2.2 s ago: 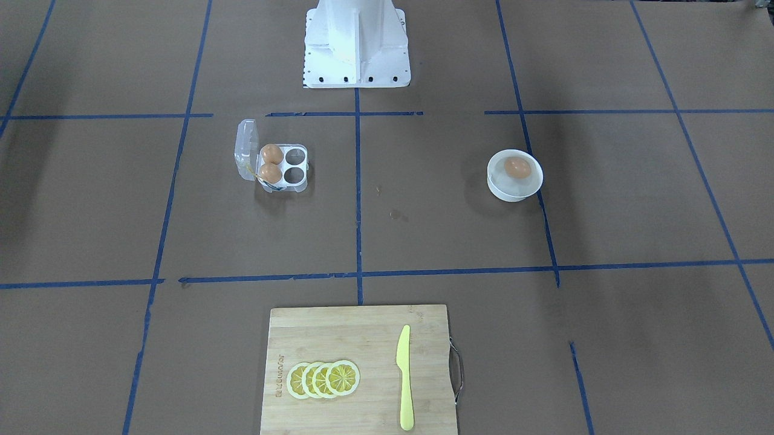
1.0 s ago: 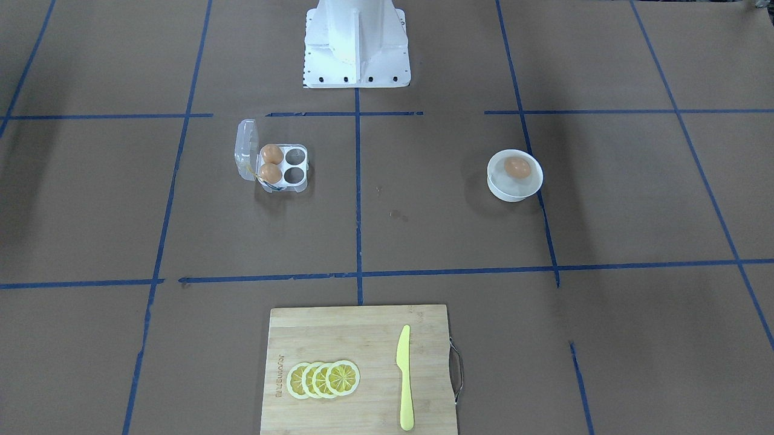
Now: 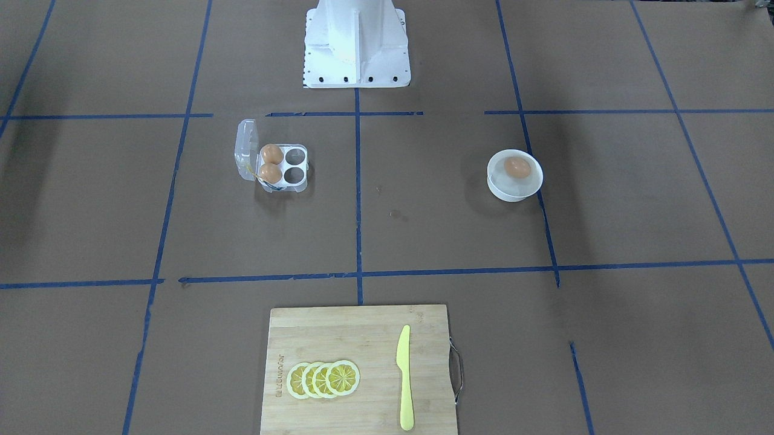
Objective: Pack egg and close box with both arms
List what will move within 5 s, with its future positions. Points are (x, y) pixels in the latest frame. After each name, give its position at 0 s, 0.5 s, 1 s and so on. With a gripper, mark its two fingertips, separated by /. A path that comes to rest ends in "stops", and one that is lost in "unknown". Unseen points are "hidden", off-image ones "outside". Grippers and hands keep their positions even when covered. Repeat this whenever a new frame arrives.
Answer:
robot's left gripper: outside outside outside outside/(726, 175) (674, 191)/(629, 172) (585, 182)/(545, 168) (552, 176)/(514, 162) (546, 173)/(508, 156) (546, 175)/(510, 155) (543, 185)/(509, 167) (543, 185)/(511, 168)

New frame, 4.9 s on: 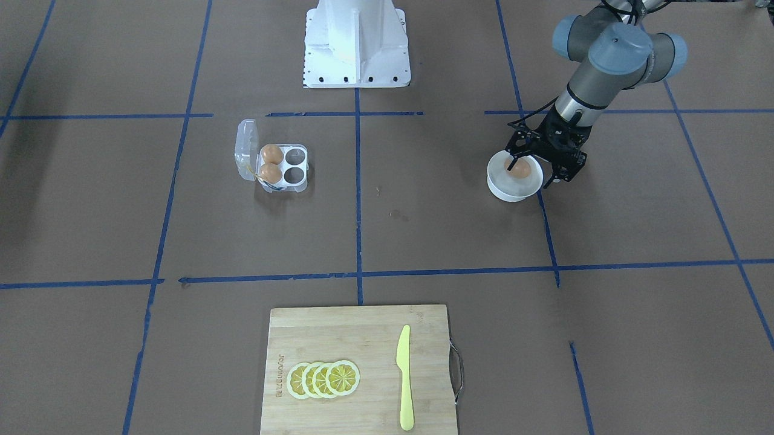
brown egg: (518, 168) (518, 168) (518, 168) (518, 168) (518, 168) (518, 168) (519, 167) (519, 166) (516, 164) (500, 162) (474, 159)
robot's left gripper: (543, 185)/(511, 169) (541, 184)/(509, 168) (540, 184)/(508, 168) (537, 183)/(505, 166) (532, 180)/(501, 163) (532, 180)/(501, 164) (532, 182)/(502, 165) (528, 180)/(502, 166) (525, 179)/(502, 167) (523, 178)/(499, 164) (511, 181)/(485, 167)

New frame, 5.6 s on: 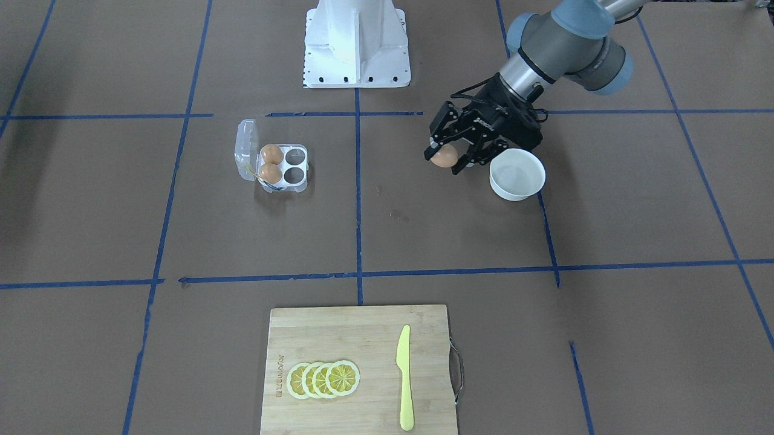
brown egg: (444, 156) (394, 146) (345, 136) (296, 126) (294, 135) (291, 143) (287, 148) (284, 152) (285, 153) (289, 153) (293, 153)
robot's left gripper: (430, 165)/(406, 152) (355, 137)/(333, 124) (320, 134)/(300, 121) (301, 140)/(281, 128) (300, 148)/(280, 137) (299, 153)/(279, 142) (295, 156)/(274, 146) (297, 157)/(274, 145) (299, 156)/(272, 142) (296, 148)/(267, 131) (302, 151)/(272, 132)

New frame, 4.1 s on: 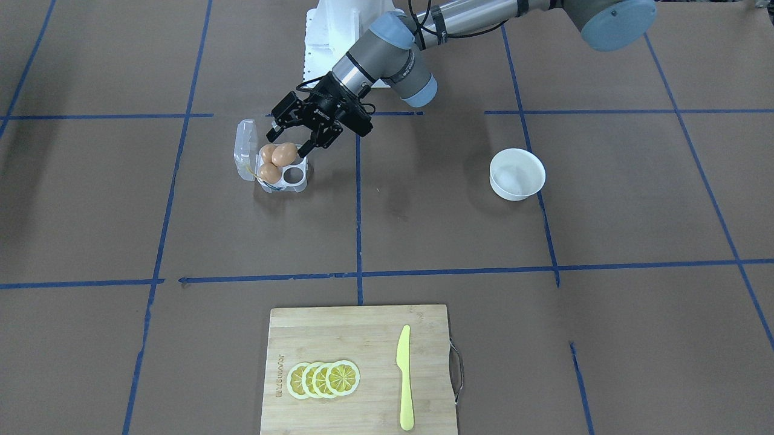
robot's left gripper: (299, 155)/(271, 141) (298, 149)/(268, 130) (304, 151)/(274, 132) (358, 153)/(322, 132) (459, 180)/(414, 162) (625, 212)/(570, 190) (766, 216)/(709, 205) outside outside outside outside
robot's right gripper: outside outside outside outside outside outside outside outside (18, 170)/outside (171, 171)/(128, 176) (272, 153)/(231, 160)

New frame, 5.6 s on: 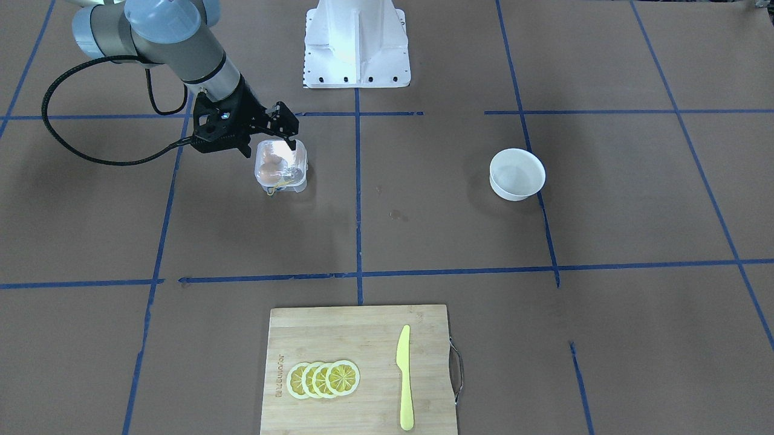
robot's right gripper: (286, 153)/(244, 158) (222, 179)/(175, 183) (54, 193)/outside outside outside outside outside outside stops

